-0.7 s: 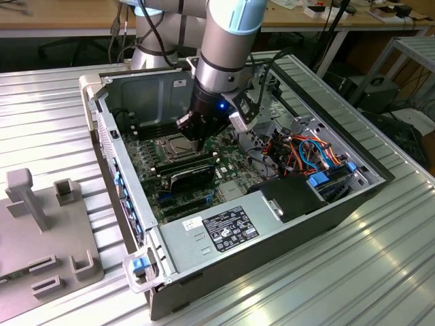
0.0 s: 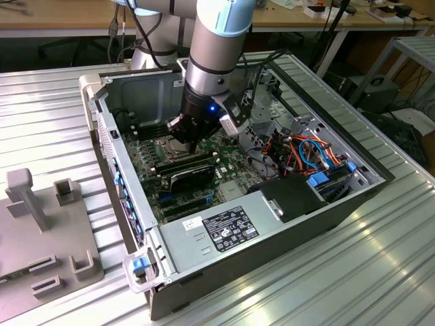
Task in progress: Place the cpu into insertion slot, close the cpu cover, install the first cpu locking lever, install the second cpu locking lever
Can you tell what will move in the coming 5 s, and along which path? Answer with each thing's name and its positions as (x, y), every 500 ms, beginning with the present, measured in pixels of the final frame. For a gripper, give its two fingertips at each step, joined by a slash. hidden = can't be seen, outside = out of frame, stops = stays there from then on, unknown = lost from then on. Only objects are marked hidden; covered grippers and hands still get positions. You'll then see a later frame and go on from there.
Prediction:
metal CPU locking lever: (194, 149) (191, 150) (189, 151) (187, 152) (186, 153) (186, 153) (185, 154) (184, 154) stops
gripper: (191, 149)/(191, 149) (186, 151)/(186, 151) (182, 152)/(181, 152) (179, 153)/(179, 153) (179, 154)/(178, 154) (179, 154)/(178, 154) (178, 154)/(178, 154) (176, 155)/(175, 155) (173, 156)/(173, 157) (170, 158)/(170, 158) (169, 159)/(169, 159)

